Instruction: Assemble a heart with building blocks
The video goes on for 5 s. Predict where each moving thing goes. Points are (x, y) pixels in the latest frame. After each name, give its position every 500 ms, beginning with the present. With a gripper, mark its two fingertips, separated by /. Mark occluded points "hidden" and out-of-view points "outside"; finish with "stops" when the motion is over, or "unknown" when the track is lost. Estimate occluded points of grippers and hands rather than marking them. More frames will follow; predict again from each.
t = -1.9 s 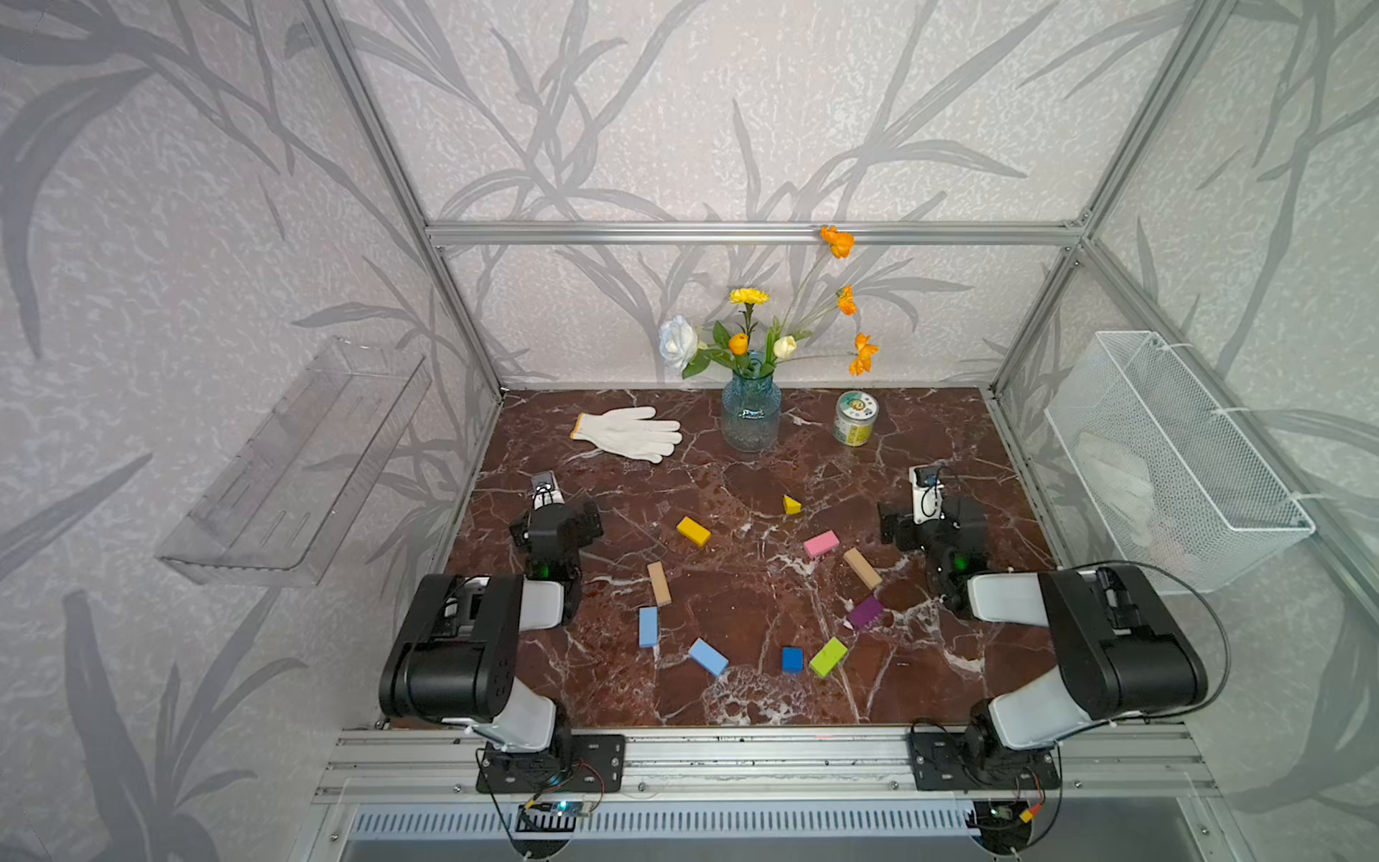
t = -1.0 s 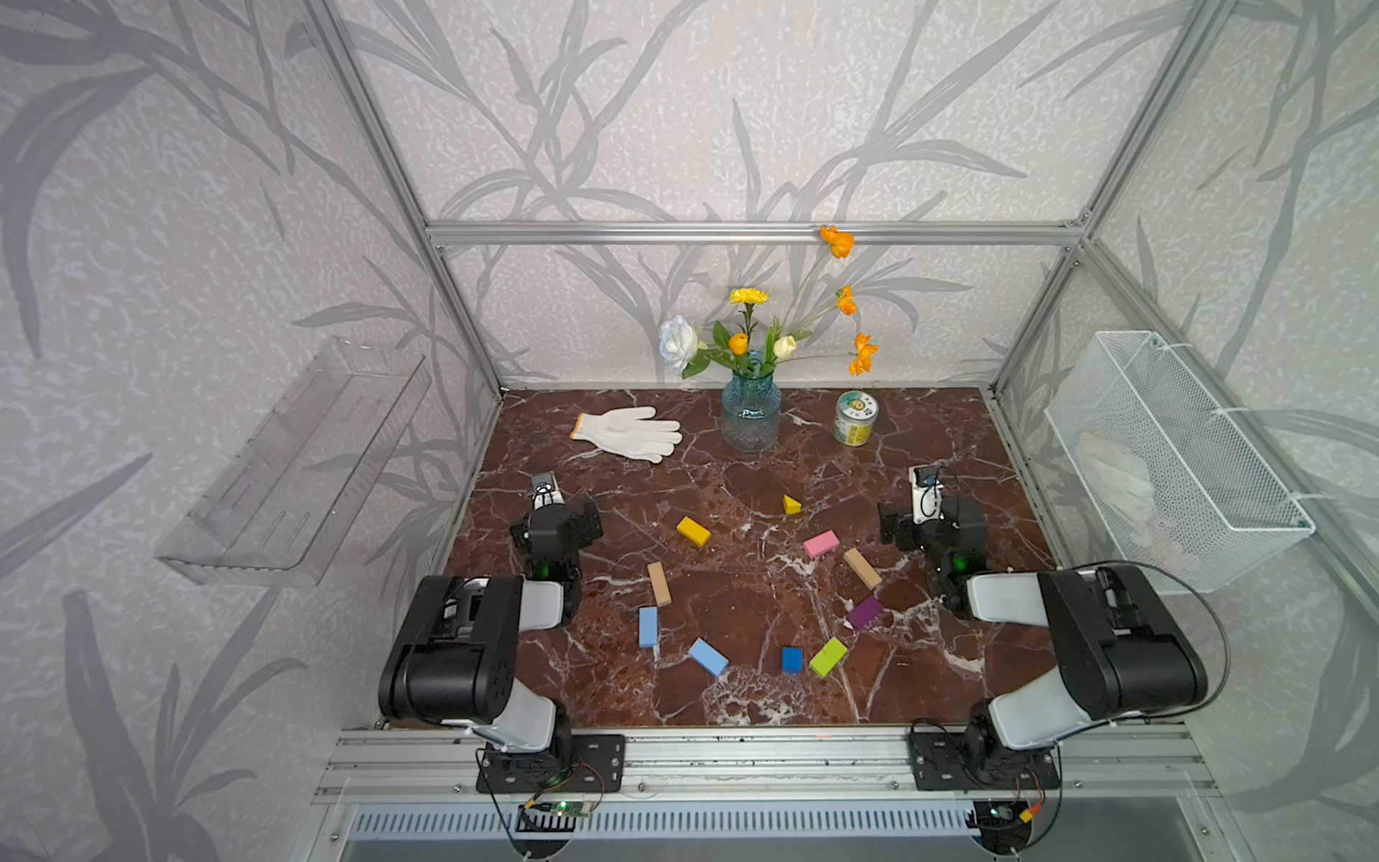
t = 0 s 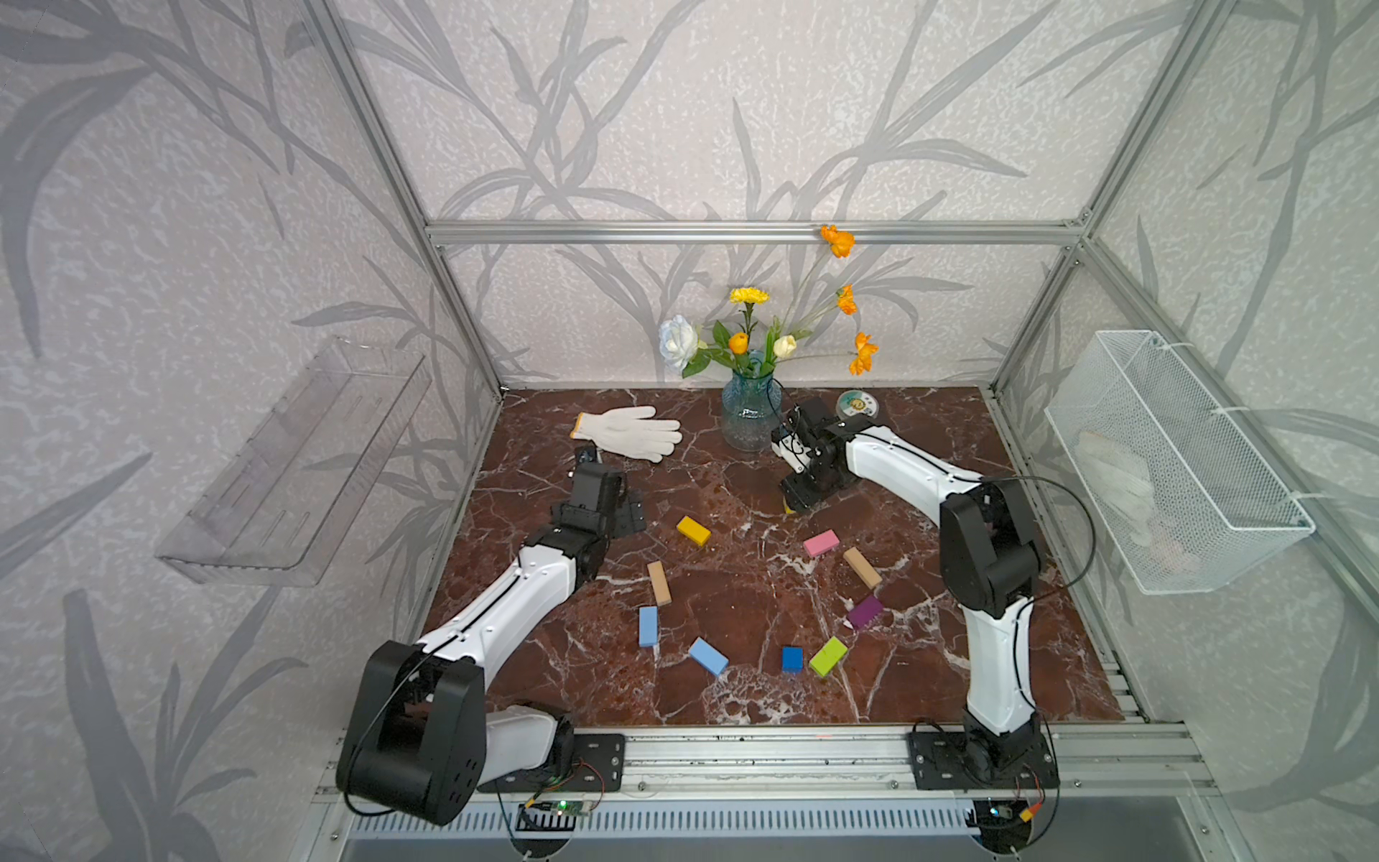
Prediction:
robot's right gripper: (789, 504)/(816, 487) (781, 510)/(805, 493) (778, 508)/(797, 495) (781, 511)/(794, 502) (780, 507)/(788, 502) (762, 517)/(767, 511) (744, 516)/(746, 508) (741, 514)/(741, 506) (742, 514)/(742, 505) (741, 522)/(742, 490) (734, 509)/(740, 465)

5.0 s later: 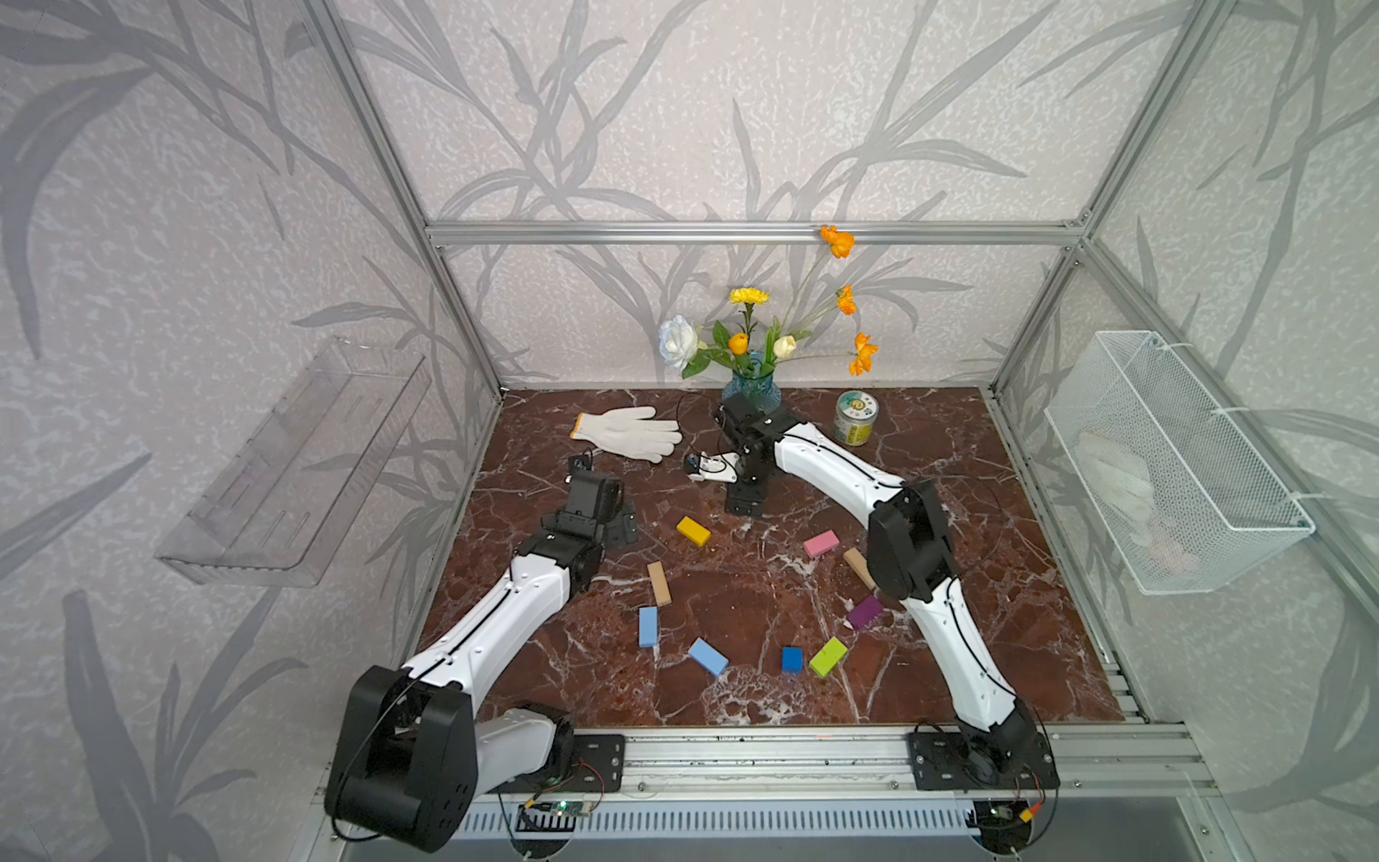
pink block: (819, 543) (819, 543) (819, 543) (819, 543) (819, 543) (819, 543) (820, 543) (821, 543) (821, 543) (811, 540) (789, 524)
robot's left gripper: (566, 523)/(622, 514) (610, 519)/(661, 513) (651, 523)/(689, 512) (660, 542)/(691, 527) (654, 540)/(688, 522) (628, 516)/(664, 498) (619, 525)/(656, 507) (617, 528)/(654, 511) (614, 530)/(651, 512) stops
robot's right gripper: (734, 509)/(740, 465) (813, 433)/(829, 427) (824, 502)/(844, 506) (823, 517)/(851, 529) (816, 535)/(840, 550) (804, 534)/(826, 549) (811, 531)/(831, 545) (821, 532)/(833, 540) (819, 533)/(833, 543) (813, 534)/(825, 541) (787, 508)/(799, 516)

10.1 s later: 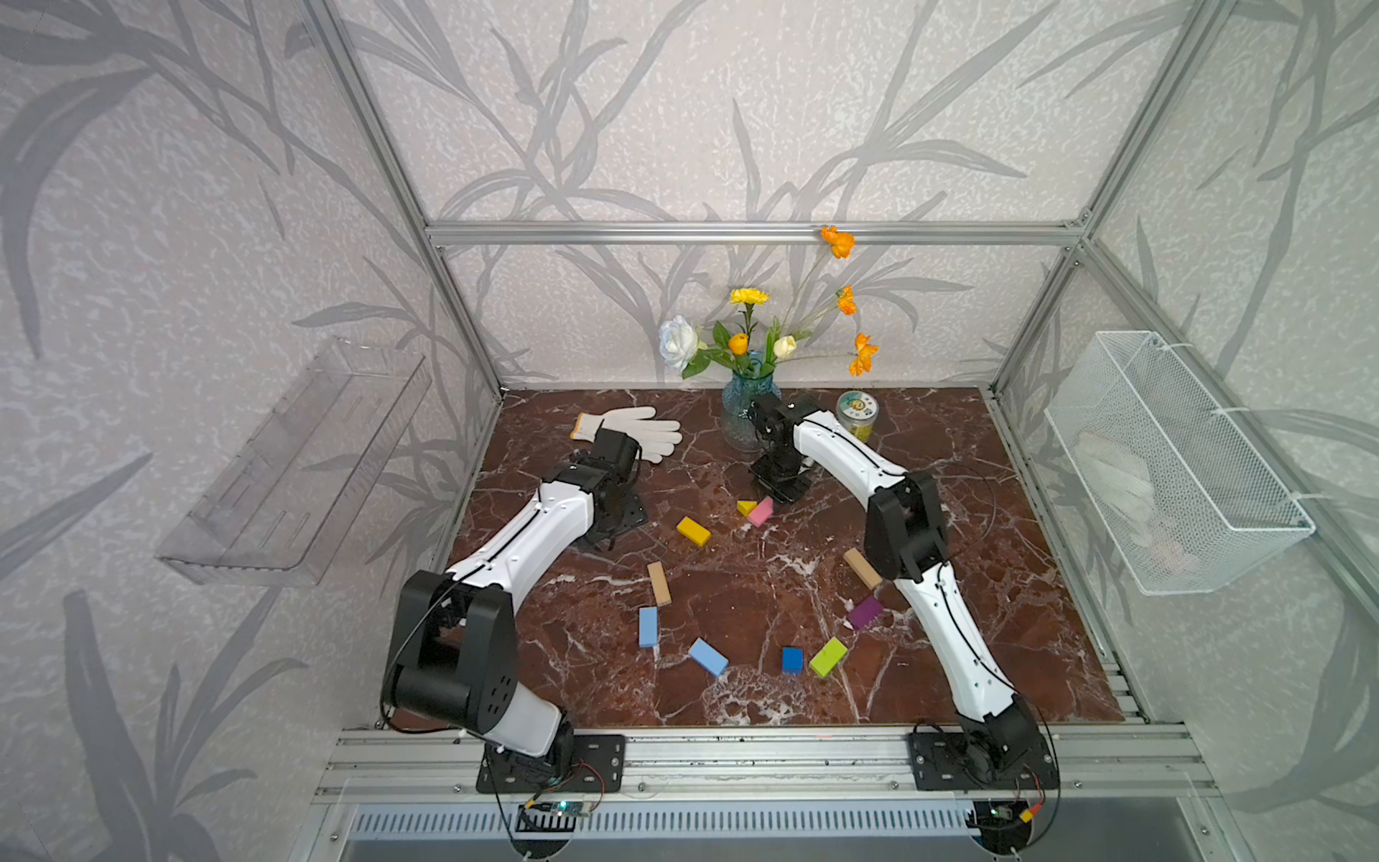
yellow rectangular block: (692, 530) (692, 530) (692, 530) (692, 530) (692, 530) (692, 530) (692, 530) (690, 534) (698, 526) (711, 517) (721, 513)
robot's left gripper: (592, 535)/(630, 517) (592, 536)/(630, 518) (591, 537)/(631, 517) (594, 538)/(635, 518) (639, 541)/(678, 524) (664, 531)/(697, 512) (676, 539)/(699, 521) (680, 535)/(693, 524) (688, 526)/(698, 517) (703, 517)/(711, 507) (713, 512)/(721, 503)
robot's right gripper: (762, 498)/(773, 507) (761, 497)/(771, 505) (754, 490)/(775, 507) (760, 487)/(789, 508) (813, 473)/(845, 498) (833, 483)/(865, 507) (844, 480)/(875, 505) stops

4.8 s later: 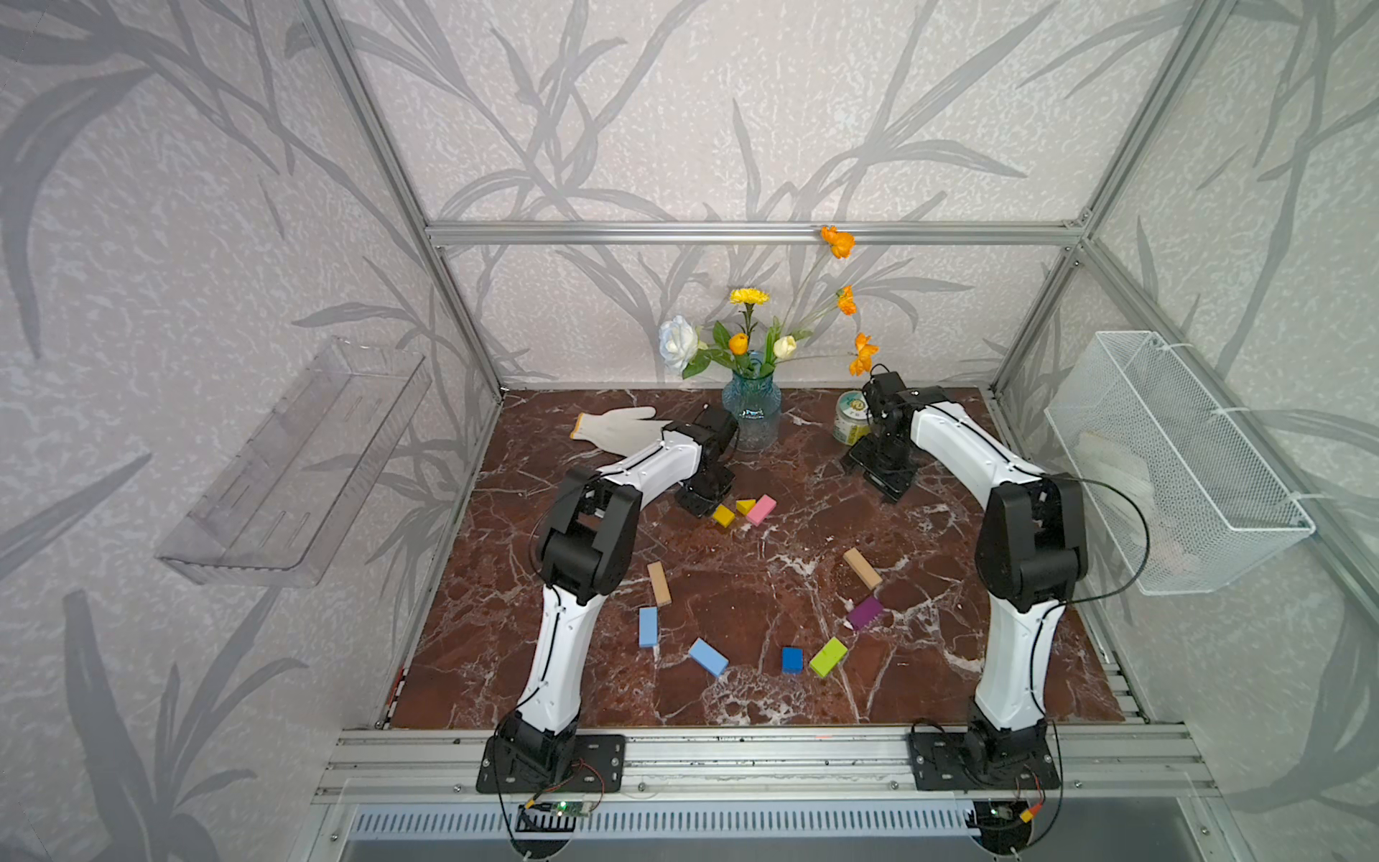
robot's left gripper: (711, 513)/(719, 503) (716, 512)/(724, 503) (718, 512)/(726, 503) (719, 512)/(727, 503) (719, 512)/(728, 503) (720, 512)/(729, 503) (720, 514)/(731, 502) (720, 515)/(734, 500) (721, 515)/(733, 501) (716, 519)/(741, 492) (668, 491)/(705, 467)

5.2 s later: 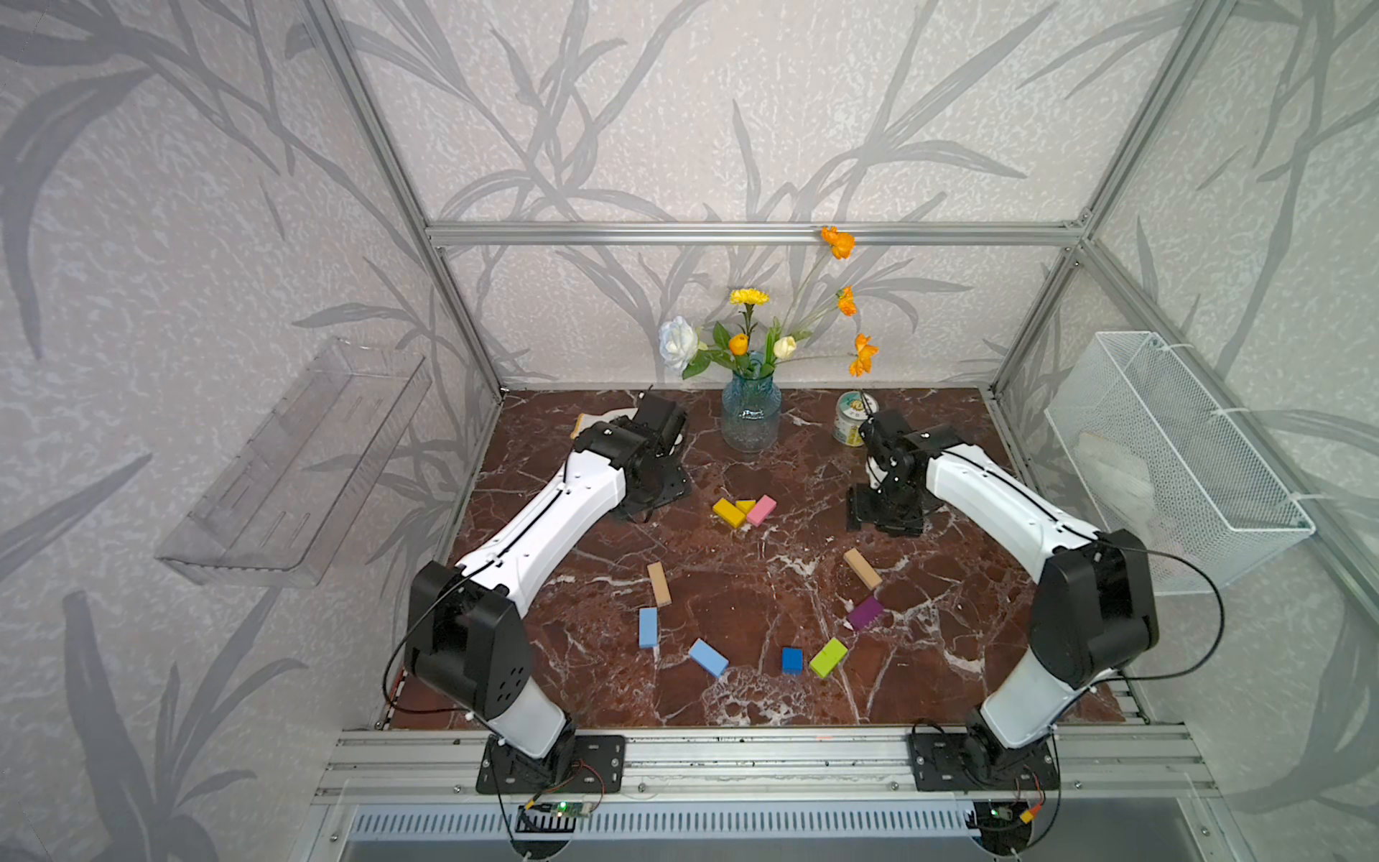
natural wood block: (657, 582) (657, 582) (657, 582) (657, 582) (659, 584) (662, 577) (682, 538) (688, 531) stops
robot's left gripper: (630, 507)/(674, 489) (626, 559)/(667, 546) (628, 568)/(667, 555) (634, 584)/(670, 573) (647, 589)/(672, 582) (654, 577)/(666, 576) (681, 530)/(692, 532) (684, 531)/(694, 535) stops
robot's right gripper: (849, 527)/(886, 532) (849, 568)/(883, 565) (857, 570)/(870, 568) (847, 530)/(857, 524) (825, 509)/(833, 501) (814, 524)/(820, 514) (799, 531)/(804, 522) stops

